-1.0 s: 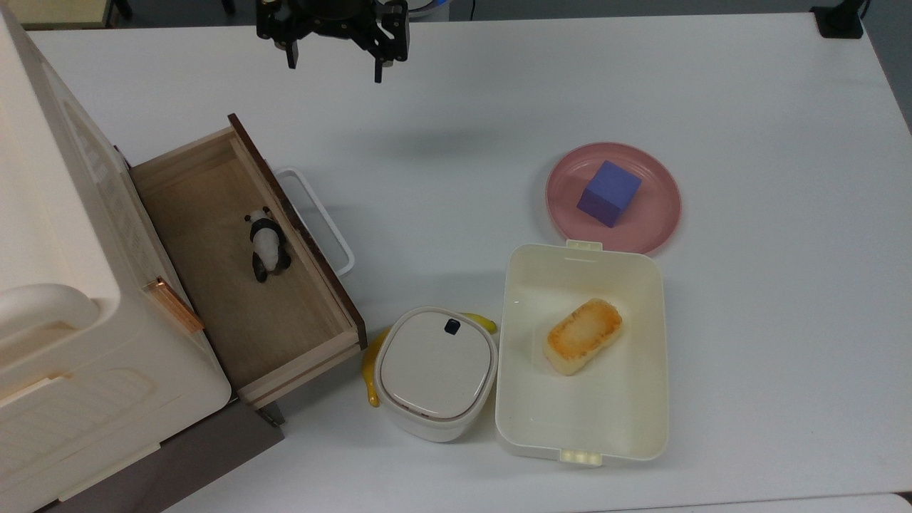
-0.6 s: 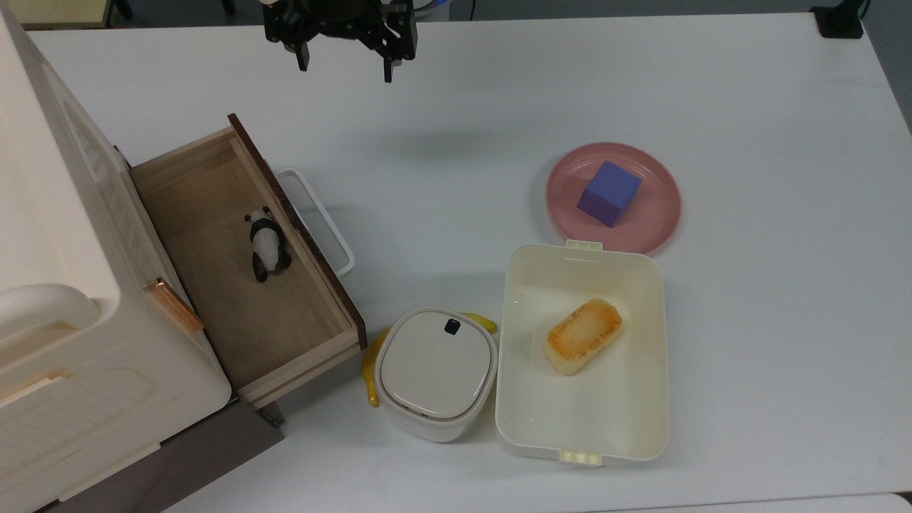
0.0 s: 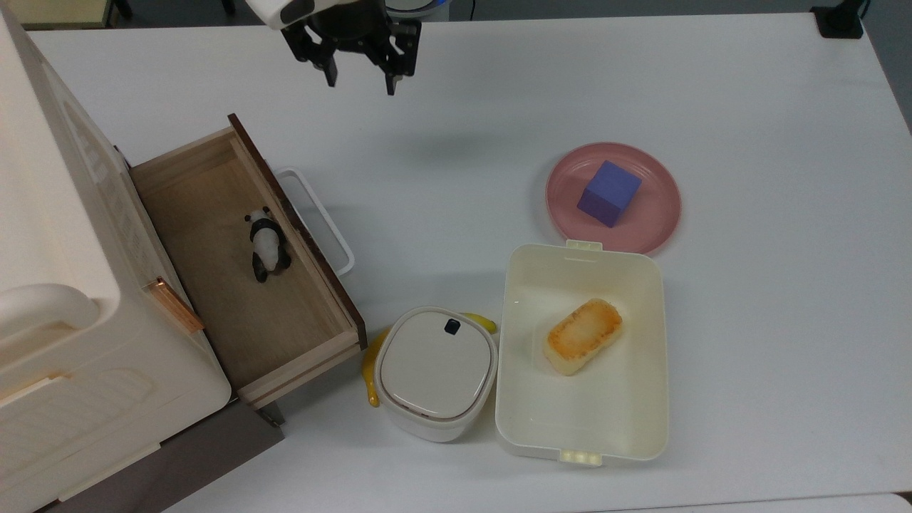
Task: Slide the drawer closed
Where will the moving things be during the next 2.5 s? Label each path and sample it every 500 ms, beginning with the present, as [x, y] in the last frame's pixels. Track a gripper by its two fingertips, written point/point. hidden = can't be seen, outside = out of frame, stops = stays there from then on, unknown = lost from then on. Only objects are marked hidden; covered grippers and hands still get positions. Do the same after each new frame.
wooden drawer with white handle: [237, 262] [232, 264] [167, 291] [136, 305] stops
black robot gripper: [332, 86]/[390, 94] [333, 171]/[355, 188] [245, 212]/[267, 230] [232, 218]/[257, 237] [290, 142]/[352, 152] [316, 99]/[400, 101]

